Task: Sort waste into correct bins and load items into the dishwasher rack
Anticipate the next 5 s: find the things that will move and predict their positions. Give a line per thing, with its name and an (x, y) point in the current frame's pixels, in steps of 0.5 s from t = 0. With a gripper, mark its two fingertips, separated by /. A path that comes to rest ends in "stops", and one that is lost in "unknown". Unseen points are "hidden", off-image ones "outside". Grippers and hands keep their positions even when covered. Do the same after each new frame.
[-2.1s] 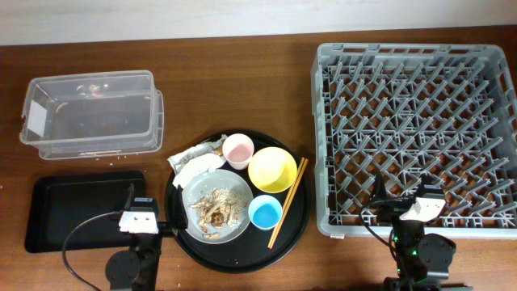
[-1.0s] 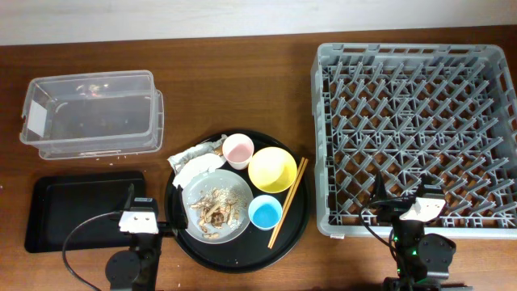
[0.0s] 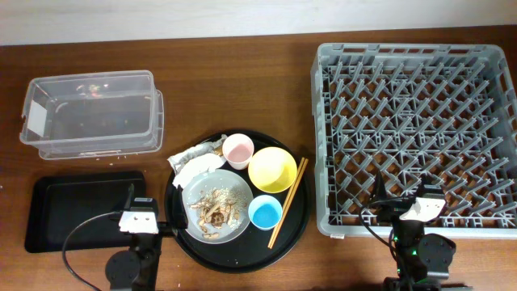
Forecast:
white paper napkin: (198, 169) (198, 169) (198, 169) (198, 169) (198, 169) (198, 169) (198, 169) (198, 169) (199, 169) (201, 174) (197, 181)
gold and brown wrapper: (205, 156) (205, 156) (205, 156) (205, 156) (205, 156) (205, 156) (205, 156) (205, 156) (205, 156) (202, 158) (189, 159)
robot's left gripper: (134, 185)/(178, 186) (206, 197)/(234, 234) (199, 191)/(231, 231) (182, 182)/(221, 219) (200, 145)/(227, 167) (166, 154)/(195, 155) (175, 174)/(190, 173) (172, 182)/(192, 181) (181, 182)/(183, 182) (179, 183)/(179, 183) (185, 183)/(185, 183)

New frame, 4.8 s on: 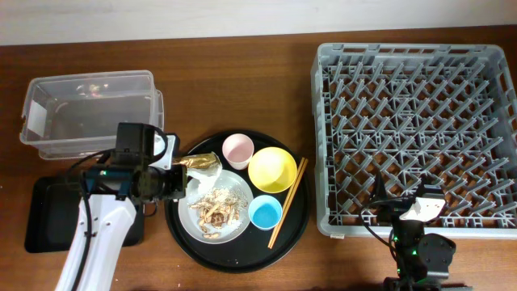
white paper napkin: (199, 178) (194, 185) (170, 151) (131, 127) (110, 122) (108, 123) stops
crumpled white tissue: hidden hidden (159, 179) (159, 179) (159, 179) (159, 179) (159, 179) (159, 179) (159, 181) (142, 129) (131, 101)
gold and brown wrapper: (194, 161) (182, 157) (178, 156) stops
robot's left gripper: (181, 182)/(181, 182) (186, 180)/(186, 180) (176, 153)/(176, 153) (102, 68)/(102, 68) (95, 110)/(135, 93) (161, 168)/(184, 158) (160, 169)/(180, 162) (161, 172)/(181, 166) (171, 172)/(171, 172) (160, 148)/(160, 148) (91, 98)/(111, 82)

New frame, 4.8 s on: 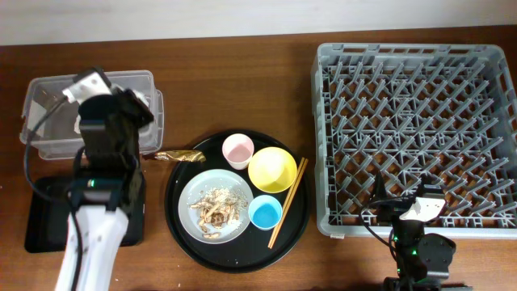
crumpled white tissue: (132, 98) (130, 105) (128, 108) (126, 105) stops
gold and brown wrapper: (177, 156) (177, 156) (177, 156) (178, 154) (179, 153) (179, 148) (122, 109) hidden hidden hidden (113, 111)
robot's left gripper: (117, 89)/(117, 89) (87, 113)/(124, 88) (159, 173)/(180, 149) (167, 170)/(179, 143) (171, 162)/(180, 143) (185, 153)/(185, 153) (134, 102)/(134, 102) (105, 95)/(108, 90) (119, 121)/(125, 114) (115, 112)/(122, 102) (132, 101)/(140, 96)

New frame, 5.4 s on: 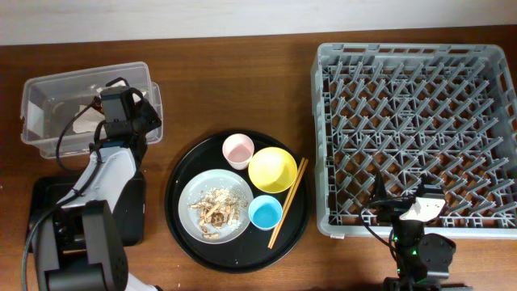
robot's left gripper: (142, 110)/(142, 110) (140, 109)/(140, 109) (144, 116)/(144, 116) (145, 119)/(145, 119) (120, 117)/(122, 116) (84, 151)/(122, 126) (125, 190)/(160, 167) (81, 194)/(117, 163) (75, 210)/(110, 175) stops
robot's right gripper: (380, 173)/(422, 177) (380, 173)/(422, 177) (380, 173)/(422, 177) (380, 173)/(422, 177) (380, 173)/(422, 177) (380, 173)/(422, 177) (380, 173)/(422, 177) (380, 173)/(422, 177) (380, 173)/(422, 177) (346, 202)/(351, 182) (345, 183)/(356, 177)

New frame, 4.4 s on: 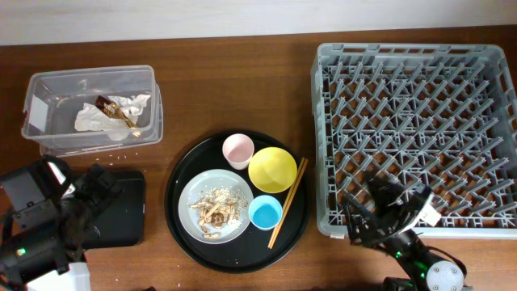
light blue cup: (265, 212) (265, 212) (265, 212) (265, 212) (265, 212) (276, 203) (302, 180) (328, 157) (346, 141) stops
robot's right gripper: (345, 195)/(364, 173) (357, 191)/(359, 179) (262, 219)/(297, 197) (226, 233)/(262, 207) (244, 221)/(266, 211) (247, 224)/(257, 220) (288, 168)/(288, 168) (363, 135)/(363, 135) (359, 142)/(361, 147) (389, 150)/(405, 158) (345, 139)/(360, 139)

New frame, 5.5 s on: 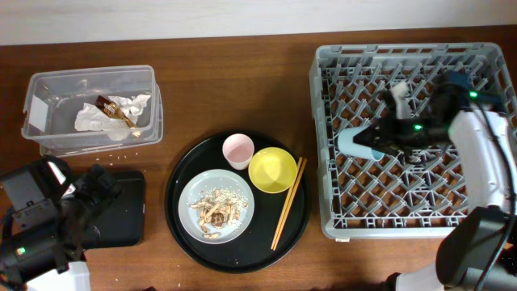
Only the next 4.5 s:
light blue cup: (359, 143) (350, 146) (368, 159) (368, 162) stops
yellow bowl: (272, 170) (272, 170) (272, 170) (272, 170) (272, 170) (272, 170) (272, 170) (274, 173) (277, 181) (279, 184)
robot's right gripper: (353, 141)/(353, 141) (352, 141)/(353, 142) (385, 162)/(398, 173) (372, 142)/(372, 142) (392, 168)/(393, 168) (260, 177)/(275, 168) (260, 192)/(270, 185) (258, 196)/(263, 193) (260, 201)/(263, 199) (263, 164)/(271, 159)

